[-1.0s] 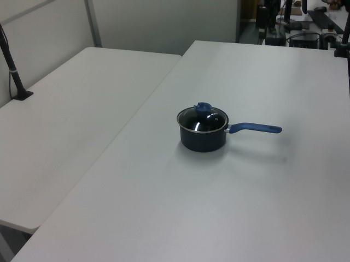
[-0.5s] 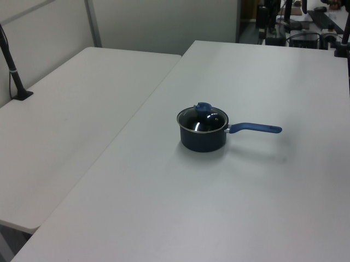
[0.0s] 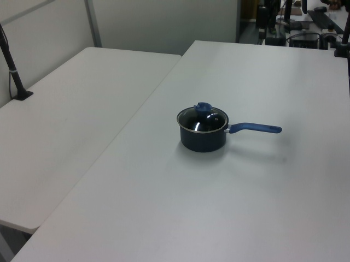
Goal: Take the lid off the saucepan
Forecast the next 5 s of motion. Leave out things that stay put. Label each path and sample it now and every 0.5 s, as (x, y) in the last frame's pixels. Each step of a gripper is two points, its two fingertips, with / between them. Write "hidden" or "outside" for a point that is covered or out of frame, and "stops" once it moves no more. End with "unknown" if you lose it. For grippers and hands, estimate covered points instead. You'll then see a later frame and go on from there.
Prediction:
glass lid with blue knob: (202, 118) (202, 118) (202, 118) (202, 118) (202, 118) (202, 118) (200, 118) (200, 110) (219, 92) (259, 92) (273, 102)
gripper: (271, 28)/(262, 39) (268, 29)/(262, 40) (241, 51)/(226, 59) (220, 89)/(201, 96) (213, 102)/(193, 108) (211, 108)/(191, 114) (208, 111)/(194, 116) (205, 103)/(192, 107) (233, 69)/(223, 76) (273, 70)/(269, 78) (276, 91)/(273, 100)

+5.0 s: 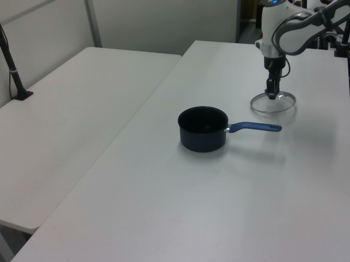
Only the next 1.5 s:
gripper: (277, 91)/(273, 100) (275, 81)/(267, 93) (273, 38)/(261, 49) (272, 35)/(261, 46)

